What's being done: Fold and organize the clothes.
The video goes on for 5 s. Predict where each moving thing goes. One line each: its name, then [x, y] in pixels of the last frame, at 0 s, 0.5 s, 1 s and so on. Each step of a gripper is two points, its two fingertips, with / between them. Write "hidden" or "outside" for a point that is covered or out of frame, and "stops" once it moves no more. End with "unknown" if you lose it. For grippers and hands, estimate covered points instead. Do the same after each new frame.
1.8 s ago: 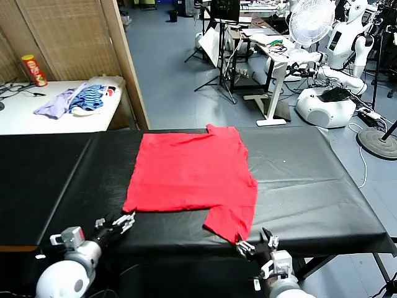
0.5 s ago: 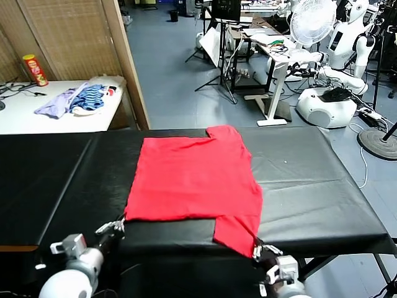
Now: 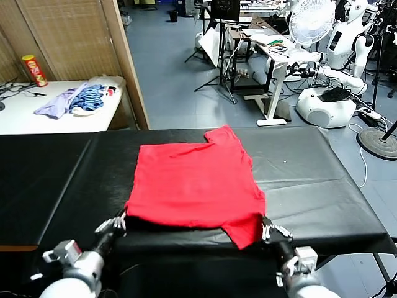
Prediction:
red T-shirt: [198, 185] [195, 172] [195, 172] [195, 171] [195, 172] [194, 175] [193, 184] [192, 192] stops
robot's left gripper: [128, 203]/[130, 202] [125, 188]/[127, 188] [124, 186]/[126, 185] [114, 197]/[135, 193] [124, 203]/[137, 200] [121, 209]/[123, 209] [116, 227]/[118, 227] [95, 219]/[122, 218] [118, 172]/[140, 170] [127, 160]/[147, 157] [135, 162]/[145, 161]
robot's right gripper: [257, 193]/[255, 194] [252, 176]/[250, 177] [256, 177]/[246, 178] [262, 194]/[242, 200] [253, 197]/[251, 198] [260, 213]/[258, 213] [261, 231]/[250, 234] [280, 186]/[255, 191] [259, 149]/[239, 153] [248, 147]/[230, 149] [235, 151]/[228, 152]

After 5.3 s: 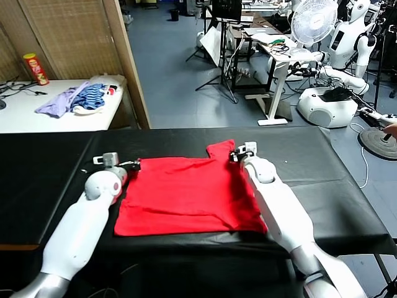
red T-shirt: [192, 194] [191, 197] [191, 201] [190, 207] [190, 209] [190, 209] [190, 208] [189, 205] [189, 208] [189, 208] [186, 208]
robot's left gripper: [139, 160]/[140, 160] [134, 157]/[135, 157] [127, 173]/[128, 173] [124, 196]/[126, 197] [108, 197]/[130, 198] [124, 188]/[145, 186] [133, 188]/[143, 187] [128, 186]/[130, 186] [113, 192]/[132, 191] [115, 206]/[137, 202] [127, 206]/[129, 206]
robot's right gripper: [234, 147]/[233, 147] [241, 149]/[239, 149] [249, 176]/[247, 176] [249, 198]/[246, 199] [270, 177]/[248, 180] [259, 180]/[238, 183] [249, 182]/[237, 184] [247, 183]/[245, 183] [262, 181]/[242, 183] [262, 175]/[240, 177] [268, 171]/[245, 172]

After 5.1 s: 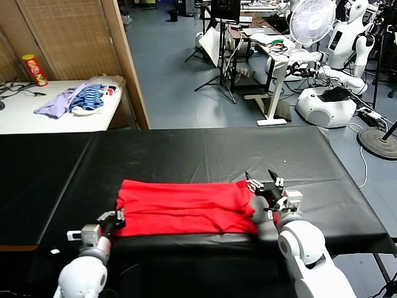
red T-shirt: [185, 208] [167, 204] [164, 202] [174, 202] [174, 203] [174, 204] [174, 204] [169, 202] [136, 196] [104, 189] [125, 193]
robot's left gripper: [122, 204]/[125, 204] [80, 190]/[82, 190] [155, 190]/[157, 190] [187, 189]/[190, 189] [184, 187]/[199, 184] [135, 194]/[156, 189] [134, 204]/[150, 196] [143, 203]/[149, 199] [114, 192]/[117, 192] [66, 168]/[70, 168] [160, 188]/[166, 189]
robot's right gripper: [269, 170]/[246, 171] [268, 172]/[245, 173] [276, 178]/[252, 178] [272, 179]/[249, 180] [249, 176]/[226, 180] [217, 184]/[197, 195] [216, 172]/[194, 178] [231, 164]/[208, 168] [252, 178]/[228, 182] [251, 183]/[228, 187] [242, 186]/[219, 192]

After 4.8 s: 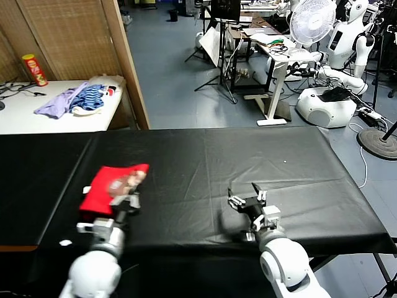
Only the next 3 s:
red T-shirt: [114, 191] [141, 197] [157, 196] [166, 193] [168, 193] [171, 192] [173, 192]
robot's left gripper: [128, 185]/[131, 185] [169, 183]/[188, 185] [152, 182]/[174, 182] [143, 185]/[166, 186] [125, 199]/[149, 199] [102, 241]/[129, 240] unknown
robot's right gripper: [250, 185]/[227, 189] [217, 193]/[196, 199] [184, 200]/[172, 204] [205, 178]/[201, 180] [248, 177]/[224, 186] [287, 218]/[259, 221] unknown

